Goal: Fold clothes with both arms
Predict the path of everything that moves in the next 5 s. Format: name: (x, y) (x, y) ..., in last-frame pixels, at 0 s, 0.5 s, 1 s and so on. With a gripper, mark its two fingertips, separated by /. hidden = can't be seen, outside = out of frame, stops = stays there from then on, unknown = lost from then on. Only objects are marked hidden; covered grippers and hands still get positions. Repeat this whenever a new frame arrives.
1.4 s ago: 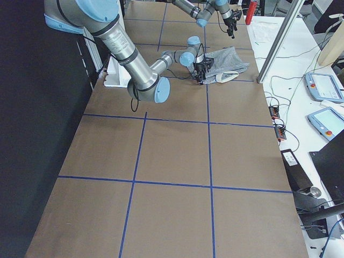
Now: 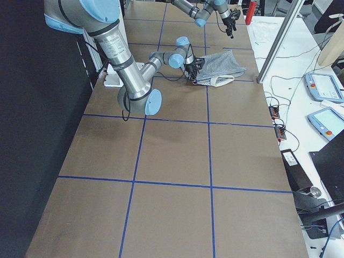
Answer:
striped shirt with white collar: (217, 68) (209, 72) (201, 75) (193, 79) stops
robot's right gripper: (195, 84)/(195, 84) (172, 86)/(172, 86) (164, 88)/(164, 89) (164, 82)/(162, 87) (162, 77)/(165, 84) (161, 77)/(165, 82) (160, 79)/(164, 82) (161, 81)/(164, 83) (161, 81)/(164, 83) (162, 81)/(164, 82) (164, 81)/(164, 81)

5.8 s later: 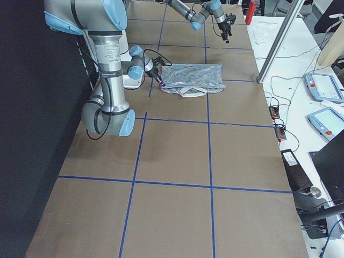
robot's right gripper: (165, 86)/(165, 86) (159, 92)/(159, 93) (159, 88)/(159, 92) (167, 78)/(169, 86) (172, 76)/(174, 82) (169, 82)/(171, 84) (166, 84)/(167, 86) (166, 86)/(167, 87) (167, 87)/(167, 87) (166, 90)/(166, 90) (164, 93)/(164, 94)

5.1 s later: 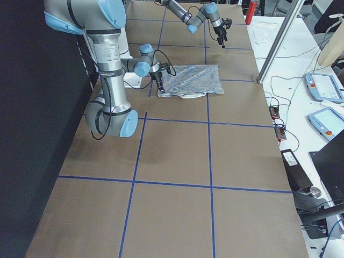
robot's left gripper: (226, 43)/(223, 49) (223, 45)/(221, 50) (201, 49)/(200, 51) (179, 58)/(180, 59) (170, 63)/(172, 63) (160, 65)/(161, 66) (158, 66)/(159, 68) stops
robot's right gripper: (164, 91)/(164, 93) (171, 77)/(172, 86) (182, 70)/(181, 82) (190, 70)/(188, 83) stops

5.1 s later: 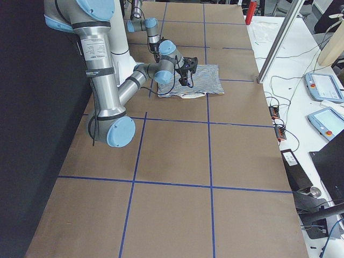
robot's right gripper: (192, 72)/(189, 85) (192, 72)/(189, 85) (193, 69)/(188, 81) (183, 69)/(178, 77) (171, 77)/(165, 83) (168, 83)/(163, 88) (165, 85)/(160, 90) (164, 87)/(159, 92) (164, 88)/(159, 93) (163, 89)/(161, 91) (164, 90)/(163, 90)

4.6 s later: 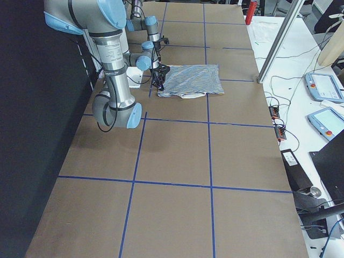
striped shirt with white collar: (190, 81) (190, 81) (190, 81) (190, 81) (190, 81) (191, 81) (191, 81) (191, 80) (183, 79) stops
robot's left gripper: (160, 68)/(160, 68) (160, 68)/(160, 68) (160, 68)/(160, 68) (160, 68)/(160, 68) (160, 68)/(160, 68) (159, 68)/(159, 68) (159, 68)/(159, 68) (159, 64)/(160, 64) (156, 46)/(156, 46) (167, 44)/(167, 44) (185, 50)/(185, 50)
robot's right gripper: (163, 89)/(162, 91) (164, 89)/(163, 91) (166, 87)/(161, 93) (165, 87)/(159, 93) (164, 89)/(159, 94) (164, 90)/(160, 94) (163, 91)/(163, 91) (165, 83)/(164, 83) (161, 67)/(161, 67) (167, 69)/(166, 69) (183, 75)/(183, 75)

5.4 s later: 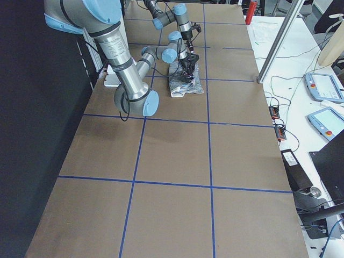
robot's left gripper: (192, 56)/(193, 56) (194, 59)/(194, 59) (195, 58)/(195, 60) (197, 54)/(197, 58) (197, 53)/(197, 58) (198, 52)/(197, 57) (203, 45)/(201, 50) (204, 44)/(202, 49) (203, 45)/(201, 50) (200, 55)/(199, 61) (196, 60)/(194, 66)
robot's right gripper: (193, 79)/(192, 79) (198, 83)/(198, 83) (201, 82)/(200, 83) (200, 70)/(198, 77) (192, 73)/(192, 80) (189, 76)/(191, 82) (192, 76)/(194, 82) (203, 77)/(204, 84) (218, 74)/(219, 81) (223, 70)/(223, 78) (222, 71)/(222, 80)

